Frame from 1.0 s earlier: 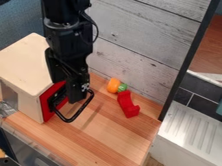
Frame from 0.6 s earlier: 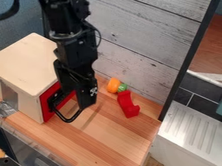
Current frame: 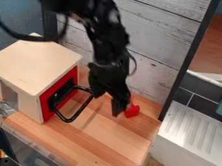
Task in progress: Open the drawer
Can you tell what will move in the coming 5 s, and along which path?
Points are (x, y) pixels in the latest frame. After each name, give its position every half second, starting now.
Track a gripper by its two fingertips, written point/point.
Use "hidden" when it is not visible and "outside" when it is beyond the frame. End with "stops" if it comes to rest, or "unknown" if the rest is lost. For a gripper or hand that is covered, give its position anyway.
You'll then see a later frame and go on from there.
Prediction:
wooden drawer with red front: (44, 84) (44, 84) (44, 84) (44, 84) (44, 84) (44, 84) (48, 87) (53, 90) (60, 94) (67, 98) (73, 100)
red toy strawberry: hidden hidden hidden hidden hidden hidden hidden (48, 92) (56, 96) (64, 99) (70, 103)
black robot gripper: (95, 97)/(115, 116) (93, 102)/(109, 124) (84, 104)/(99, 126) (75, 106)/(90, 128) (70, 110)/(84, 129) (72, 114)/(82, 128) (76, 120)/(81, 126) (83, 124)/(88, 129) (92, 129)/(97, 133) (100, 133)/(106, 137) (109, 136)/(115, 139)

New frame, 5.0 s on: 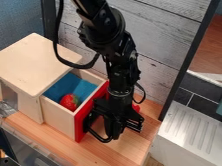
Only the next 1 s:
wooden drawer with red front: (73, 100) (77, 103) (80, 105)
red toy strawberry: (70, 103) (75, 106) (78, 108)
black robot gripper: (109, 136)/(115, 139) (114, 139)/(121, 142) (118, 140)/(124, 144)

